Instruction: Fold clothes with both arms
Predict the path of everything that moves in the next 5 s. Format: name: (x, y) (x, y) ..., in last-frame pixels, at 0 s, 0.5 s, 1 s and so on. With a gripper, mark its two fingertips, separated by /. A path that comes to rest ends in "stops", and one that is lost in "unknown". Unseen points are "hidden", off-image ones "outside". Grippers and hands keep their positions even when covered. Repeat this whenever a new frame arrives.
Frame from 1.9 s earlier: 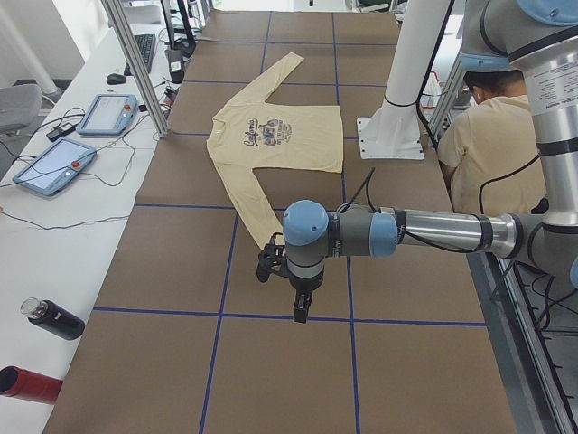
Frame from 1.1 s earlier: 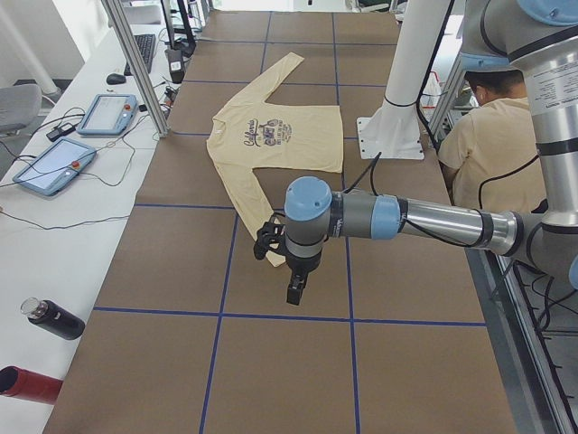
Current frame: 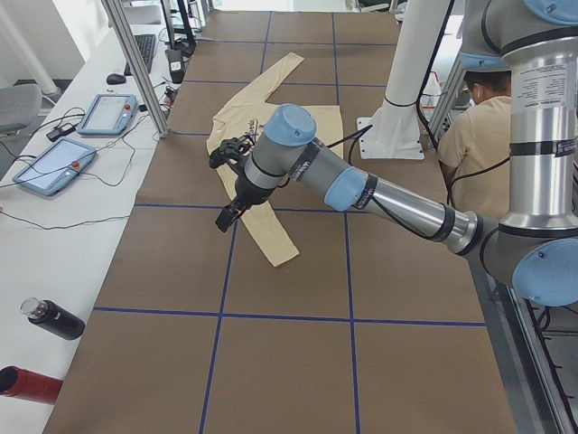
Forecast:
robot's right gripper: outside (289, 14)/(287, 8) (286, 37)/(286, 30) (287, 51)/(287, 45) (290, 56)/(290, 51) (290, 57)/(290, 53) (290, 57)/(290, 55) (289, 55)/(289, 55) (275, 50)/(275, 50) (248, 64)/(248, 63) (231, 92)/(231, 92)

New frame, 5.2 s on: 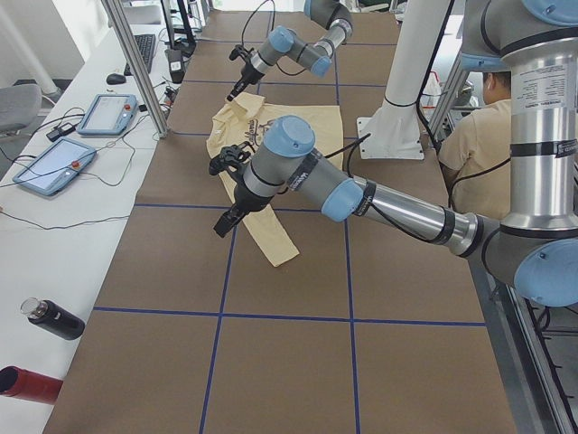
robot's left gripper: (221, 234)/(244, 213) (221, 235)/(243, 214) (221, 235)/(244, 214) (225, 227)/(248, 208) (233, 206)/(250, 186) (252, 210)/(264, 190) (271, 232)/(281, 213) (281, 255)/(290, 237) (289, 253)/(295, 241) (290, 255)/(295, 245) (290, 257)/(295, 247)
robot's right gripper: (229, 101)/(229, 101) (228, 124)/(229, 124) (223, 133)/(231, 126) (217, 117)/(227, 105) (227, 90)/(233, 79) (253, 56)/(254, 46) (277, 32)/(275, 23) (289, 23)/(287, 16) stops

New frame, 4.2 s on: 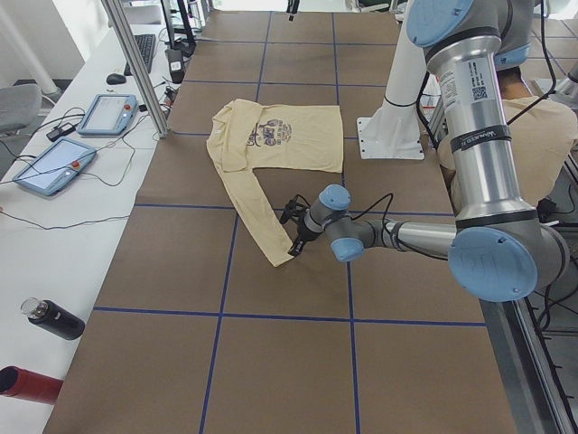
yellow long-sleeved shirt: (267, 151) (267, 151) (267, 151) (267, 151) (267, 151) (267, 151) (268, 150) (268, 147) (267, 143) (268, 141) (269, 139)
robot's left gripper: (290, 253)/(295, 243) (290, 255)/(295, 246) (291, 257)/(295, 247) (291, 257)/(295, 249) (291, 257)/(295, 249) (293, 254)/(293, 253) (294, 243)/(294, 243) (287, 214)/(287, 214) (269, 149)/(269, 149) (255, 100)/(255, 100) (242, 77)/(242, 77)

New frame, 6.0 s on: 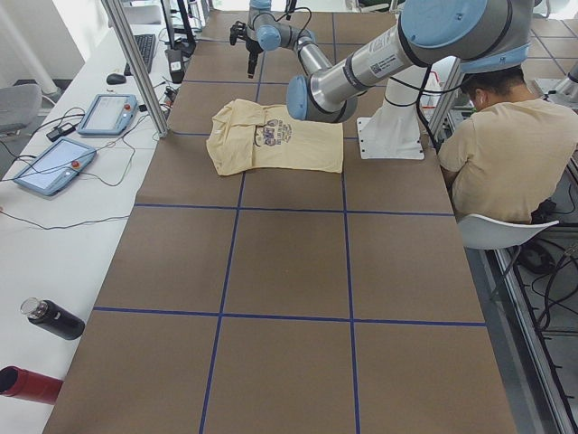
robot's left gripper: (251, 78)/(254, 64) (257, 108)/(264, 94) (275, 137)/(284, 121) (306, 160)/(311, 144) (327, 170)/(329, 154) (335, 170)/(336, 162) (336, 173)/(337, 165) (337, 174)/(338, 167) (339, 167)/(339, 167) (340, 163)/(340, 163) (340, 161)/(340, 161)
robot's right gripper: (288, 22)/(286, 15) (288, 29)/(289, 23) (300, 51)/(301, 45) (318, 72)/(319, 65) (325, 83)/(327, 73) (328, 86)/(329, 76) (328, 86)/(329, 76) (328, 86)/(329, 76) (327, 88)/(329, 79) (331, 99)/(333, 90) (336, 108)/(337, 103)

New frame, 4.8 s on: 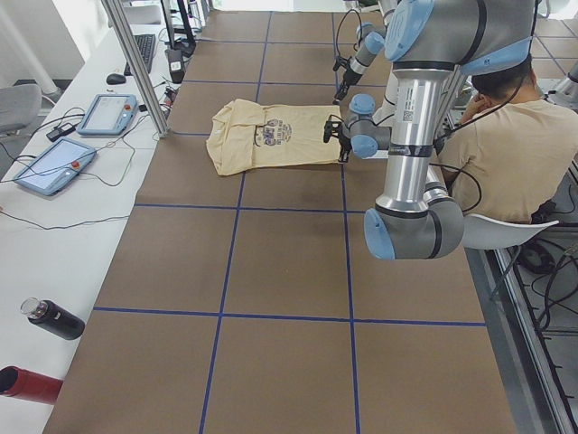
yellow long-sleeved shirt: (270, 136) (270, 136) (270, 136) (273, 134) (286, 130) (298, 126) (294, 131) (288, 136) (284, 137) stops
robot's left gripper: (340, 161)/(340, 161) (340, 161)/(340, 161) (340, 161)/(340, 161) (340, 158)/(340, 158) (347, 142)/(347, 142) (365, 119)/(365, 119) (357, 113)/(357, 113) (304, 127)/(304, 126) (271, 134)/(272, 134) (258, 151)/(258, 151) (253, 160)/(256, 154)
robot's right gripper: (334, 105)/(335, 98) (337, 109)/(338, 105) (337, 111)/(338, 106) (337, 109)/(337, 109) (336, 95)/(336, 95) (355, 66)/(355, 66) (342, 65)/(342, 65) (304, 77)/(304, 77) (280, 76)/(280, 76) (267, 90)/(267, 90) (258, 94)/(259, 91)

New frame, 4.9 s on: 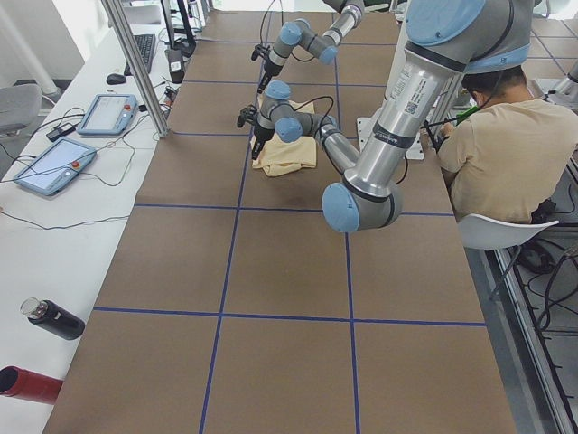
yellow long-sleeved shirt: (284, 137) (284, 137) (284, 137) (284, 137) (284, 137) (284, 137) (283, 137) (283, 137) (275, 142) (263, 150) (251, 158)
robot's left gripper: (254, 158)/(255, 157) (261, 158)/(270, 143) (299, 160)/(304, 143) (314, 165)/(318, 151) (314, 166)/(317, 154) (312, 166)/(314, 156) (311, 167)/(313, 158) (312, 163)/(312, 162) (290, 167)/(290, 167) (231, 174)/(231, 174) (196, 167)/(196, 167)
robot's right gripper: (260, 93)/(260, 93) (259, 88)/(263, 79) (271, 75)/(273, 66) stops

